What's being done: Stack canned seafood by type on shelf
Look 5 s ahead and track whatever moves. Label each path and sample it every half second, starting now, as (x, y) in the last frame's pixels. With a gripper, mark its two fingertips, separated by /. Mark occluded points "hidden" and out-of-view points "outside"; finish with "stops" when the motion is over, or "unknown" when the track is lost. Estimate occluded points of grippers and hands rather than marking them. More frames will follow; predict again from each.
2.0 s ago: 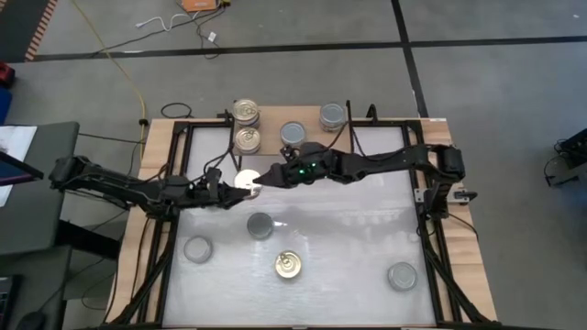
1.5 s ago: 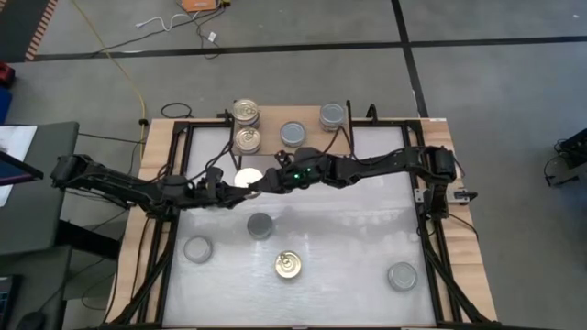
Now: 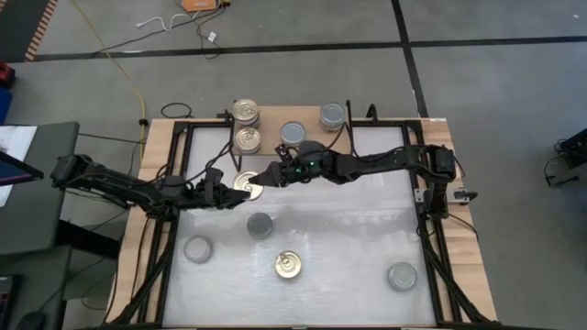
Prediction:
gold pull-tab can: (248, 186) (249, 188) (250, 183) (249, 169) (243, 145) (243, 137) stops
robot's left gripper: (254, 193)/(250, 191) (254, 189)/(251, 187) (250, 185)/(246, 184) (237, 181)/(234, 182) (232, 180)/(228, 181) (227, 180)/(223, 180) stops
robot's right gripper: (249, 184)/(253, 185) (249, 184)/(253, 186) (252, 179)/(255, 181) (249, 165)/(253, 167) (244, 138)/(251, 141) (244, 129)/(251, 133) stops

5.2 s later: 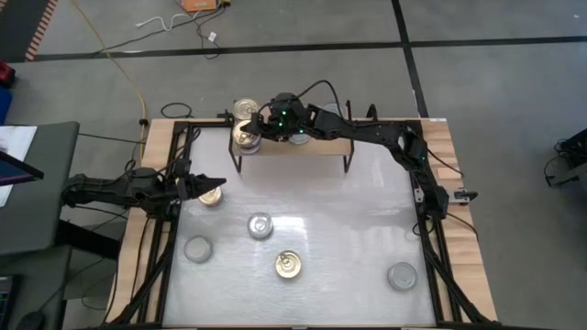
robot's left gripper: (226, 179)/(222, 182) (236, 182)/(236, 187) (239, 161)/(245, 165) (250, 154)/(257, 160) (247, 149)/(254, 156) (244, 147)/(252, 154) (245, 146)/(253, 152) (245, 146)/(253, 152) (238, 147)/(244, 153) (240, 157)/(245, 165) (242, 170)/(246, 179)
robot's right gripper: (241, 130)/(255, 135) (240, 132)/(254, 137) (239, 135)/(253, 140) (239, 135)/(253, 140) (239, 135)/(253, 140) (240, 138)/(254, 142) (244, 140)/(260, 143) (247, 142)/(261, 144) (248, 142)/(262, 144) (292, 151)/(313, 146) (316, 189)/(338, 178)

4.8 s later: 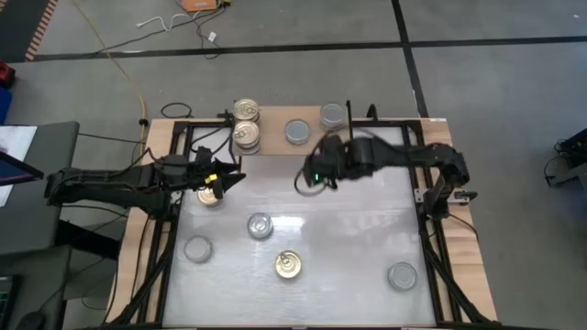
silver can: (260, 225) (260, 225) (260, 225) (260, 225) (260, 225) (264, 227) (287, 232) (299, 234) stops
robot's left gripper: (241, 165)/(246, 174) (243, 175)/(246, 185) (242, 181)/(246, 191) (247, 202)/(252, 212) (245, 220)/(248, 231) (241, 222)/(244, 232) (242, 217)/(245, 227) (252, 224)/(256, 235) (268, 217)/(277, 227) (273, 214)/(282, 223) (278, 218)/(288, 225)
robot's right gripper: (316, 170)/(339, 162) (316, 205)/(337, 192) (337, 228)/(357, 216) (318, 246)/(332, 234) (265, 230)/(272, 217) (258, 221)/(258, 220) (294, 229)/(294, 229) (322, 234)/(322, 233) (340, 237)/(341, 235) (327, 237)/(330, 235) (316, 231)/(325, 226)

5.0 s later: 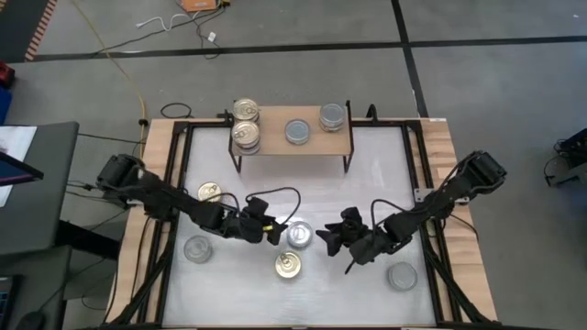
robot's left gripper: (278, 218)/(288, 225) (280, 224)/(291, 231) (280, 227)/(291, 234) (283, 227)/(293, 234) (289, 227)/(299, 234) (286, 230)/(296, 236) (286, 235)/(296, 239) (288, 239)/(298, 241) (289, 243)/(300, 245) (297, 244)/(307, 246) (297, 239)/(306, 240)
robot's right gripper: (316, 231)/(325, 226) (309, 236)/(318, 232) (304, 235)/(314, 232) (306, 236)/(316, 234) (308, 233)/(312, 232) (310, 232)/(313, 231) (311, 233)/(312, 232) (312, 233)/(313, 233) stops

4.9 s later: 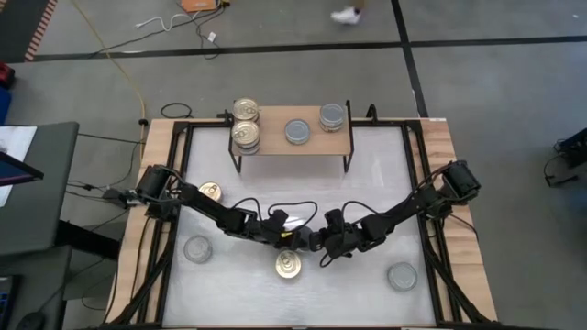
silver can: (302, 238) (302, 237) (302, 220) (311, 203) (322, 181) (321, 143) (307, 113) (304, 119) (302, 125) stops
robot's left gripper: (297, 240)/(306, 242) (300, 237)/(304, 238) (302, 222)/(306, 223) (311, 202)/(314, 202) (322, 187)/(327, 187) (324, 138)/(330, 138) (307, 113)/(311, 112) (302, 118)/(306, 118) (298, 123)/(304, 124) stops
robot's right gripper: (314, 237)/(314, 237) (313, 238)/(315, 237) (335, 224)/(339, 220) (356, 214)/(360, 211) (358, 210)/(360, 206) (359, 210)/(360, 206) (354, 204)/(355, 200) (352, 194)/(353, 191) stops

